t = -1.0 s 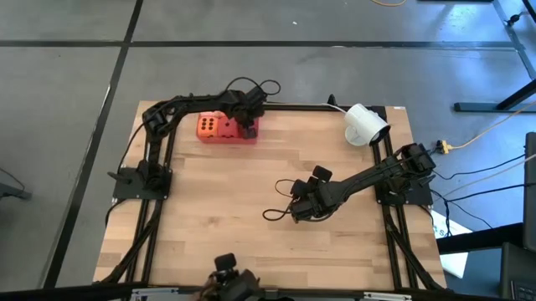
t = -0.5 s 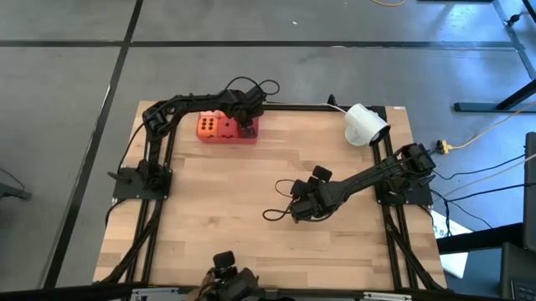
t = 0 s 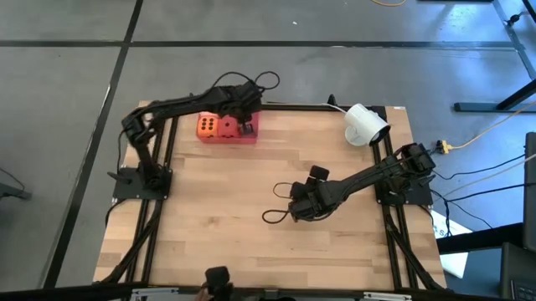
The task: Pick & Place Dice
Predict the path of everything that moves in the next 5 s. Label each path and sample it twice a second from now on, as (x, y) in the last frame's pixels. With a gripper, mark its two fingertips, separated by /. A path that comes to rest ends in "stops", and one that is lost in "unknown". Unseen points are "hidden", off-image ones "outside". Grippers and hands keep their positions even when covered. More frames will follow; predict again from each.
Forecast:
robot's left gripper: (248, 110)/(249, 114) (245, 125)/(245, 128) (238, 148)/(238, 151) (227, 150)/(228, 153) (215, 149)/(216, 152) (210, 153)/(210, 156) stops
robot's right gripper: (304, 192)/(307, 184) (297, 186)/(298, 182) (296, 183)/(296, 182) (320, 162)/(321, 161) (330, 152)/(330, 152) (339, 153)/(339, 152) (338, 159)/(338, 158) (335, 186)/(335, 185) (333, 185)/(333, 184) (343, 182)/(342, 181) (341, 185)/(341, 185)

